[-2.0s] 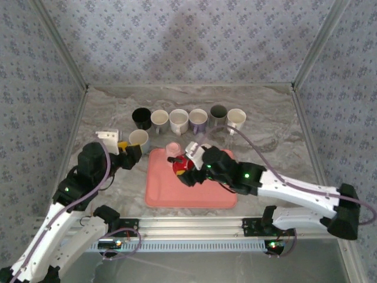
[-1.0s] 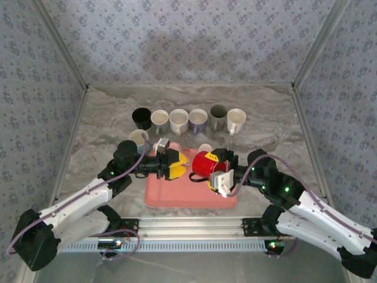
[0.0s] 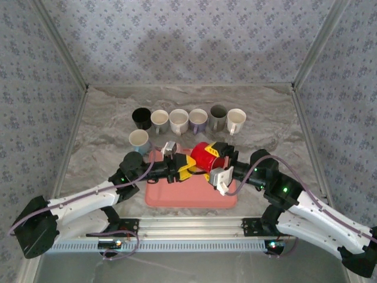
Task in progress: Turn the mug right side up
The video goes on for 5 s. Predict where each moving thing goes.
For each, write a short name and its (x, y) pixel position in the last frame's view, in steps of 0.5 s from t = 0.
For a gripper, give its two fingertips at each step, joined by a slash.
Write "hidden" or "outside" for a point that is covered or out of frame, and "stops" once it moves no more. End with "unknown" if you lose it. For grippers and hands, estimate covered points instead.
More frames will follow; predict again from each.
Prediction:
red mug with black handle: (206, 158) (204, 156) (199, 153) (170, 144) (157, 137) (160, 128) (164, 126) (165, 129) (166, 132) stops
robot's left gripper: (196, 168)/(196, 163) (196, 165)/(196, 163) (189, 163)/(188, 161) (162, 156)/(163, 156) (144, 148)/(147, 149) (152, 134)/(155, 135) (159, 131)/(161, 132) (159, 136)/(162, 137) (160, 142)/(162, 142) stops
robot's right gripper: (204, 171)/(206, 150) (203, 168)/(206, 148) (202, 172)/(207, 147) (212, 161)/(229, 138) (218, 145)/(240, 135) (215, 159)/(235, 151) (219, 161)/(238, 152) (218, 163)/(237, 155) (217, 167)/(236, 158) (216, 168)/(235, 158) (214, 168)/(233, 159)

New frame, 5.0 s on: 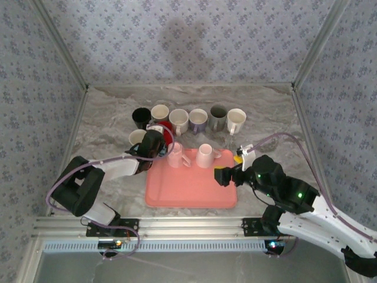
pink faceted mug: (176, 155) (176, 155) (176, 155) (176, 155) (176, 155) (176, 155) (176, 155) (174, 155) (178, 151) (195, 141) (212, 127)
robot's left gripper: (159, 141)/(161, 141) (156, 144)/(160, 144) (152, 140)/(160, 140) (138, 138)/(147, 138) (127, 147)/(136, 149) (128, 147)/(137, 149) (128, 147)/(137, 149) (128, 147)/(137, 149) (131, 148)/(141, 151) (155, 149)/(163, 152) (184, 153)/(188, 154)
robot's right gripper: (214, 168)/(233, 159) (214, 167)/(234, 158) (214, 165)/(234, 154) (192, 170)/(201, 157) (183, 164)/(189, 153) (182, 165)/(188, 156) (184, 164)/(189, 156) (184, 159)/(185, 157) (187, 159)/(188, 158) (203, 150)/(205, 149) (212, 140)/(213, 140)

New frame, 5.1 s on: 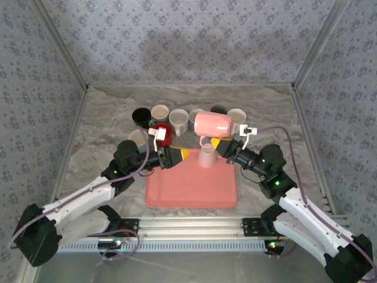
pink faceted mug: (213, 126) (213, 126) (213, 128) (213, 129) (213, 129) (213, 130) (200, 131) (184, 141) (184, 137) stops
robot's left gripper: (187, 151)/(189, 152) (196, 150)/(195, 149) (200, 147)/(198, 147) (204, 147)/(202, 146) (204, 145)/(204, 145) (204, 146)/(204, 146) (191, 149)/(192, 149) (173, 155)/(175, 155) (176, 149)/(178, 150) (180, 145)/(182, 146) (180, 145)/(181, 146)
robot's right gripper: (213, 140)/(213, 139) (211, 141)/(211, 140) (212, 143)/(212, 143) (211, 143)/(211, 143) (211, 145)/(211, 144) (211, 149)/(213, 145) (219, 153)/(229, 149) (227, 153)/(243, 151) (229, 157)/(246, 154) (236, 160)/(253, 156) (237, 162)/(255, 158)

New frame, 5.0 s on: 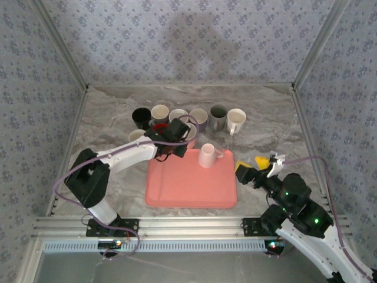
pale pink smooth mug: (207, 156) (207, 156) (207, 156) (207, 156) (207, 156) (207, 156) (207, 156) (205, 159) (203, 163) stops
robot's left gripper: (180, 145)/(181, 146) (178, 144)/(180, 144) (178, 141)/(182, 143) (175, 138)/(182, 141) (169, 139)/(175, 143) (166, 147)/(171, 151) stops
robot's right gripper: (237, 162)/(255, 158) (236, 163)/(253, 159) (234, 163)/(252, 159) (223, 166)/(242, 157) (210, 167)/(218, 146) (212, 158)/(219, 140) (209, 160)/(218, 144) (208, 169)/(215, 154) (210, 170)/(214, 162) (211, 170)/(214, 165) (209, 166)/(211, 164)

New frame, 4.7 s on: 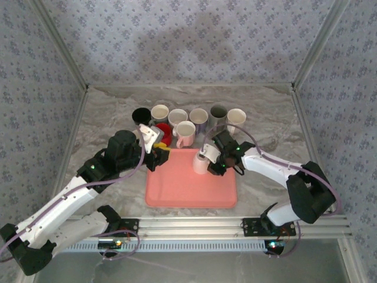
pale pink smooth mug: (201, 162) (200, 160) (204, 152) (213, 134) (217, 127) (212, 133) (209, 136) (209, 137) (206, 139) (209, 139) (210, 139)
robot's left gripper: (166, 147)/(170, 150) (166, 146)/(170, 150) (165, 146)/(170, 149) (179, 151)/(184, 154) (197, 151)/(198, 154) (203, 150)/(201, 153) (204, 152)/(203, 153) (203, 153)/(203, 153) (198, 154)/(199, 155) (197, 151)/(198, 152) (200, 150)/(201, 151)
robot's right gripper: (210, 169)/(213, 166) (209, 166)/(211, 163) (213, 160)/(215, 158) (214, 147)/(216, 146) (214, 142)/(215, 140) (210, 148)/(210, 146) (206, 152)/(206, 150) (206, 160)/(210, 146) (219, 160)/(232, 151) (246, 157)/(264, 156) (249, 160)/(269, 159)

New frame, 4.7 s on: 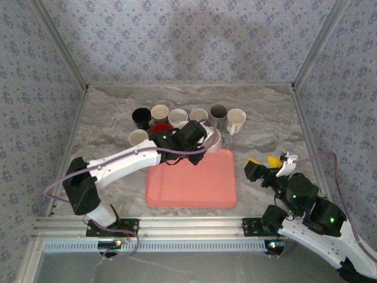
robot's left gripper: (200, 150)/(201, 151) (198, 148)/(200, 149) (199, 144)/(201, 145) (199, 146)/(200, 147) (198, 144)/(201, 146) (197, 143)/(203, 147) (172, 126)/(191, 138) (99, 131)/(122, 126) (93, 150)/(114, 145) (104, 138)/(124, 134) (104, 136)/(124, 133)
robot's right gripper: (247, 158)/(267, 158) (249, 160)/(269, 159) (247, 162)/(266, 161) (246, 163)/(266, 161) (246, 164)/(267, 161) (247, 164)/(267, 162) (239, 163)/(261, 157) (237, 135)/(262, 131) (267, 144)/(289, 150) (256, 138)/(277, 141) (253, 133)/(273, 135)

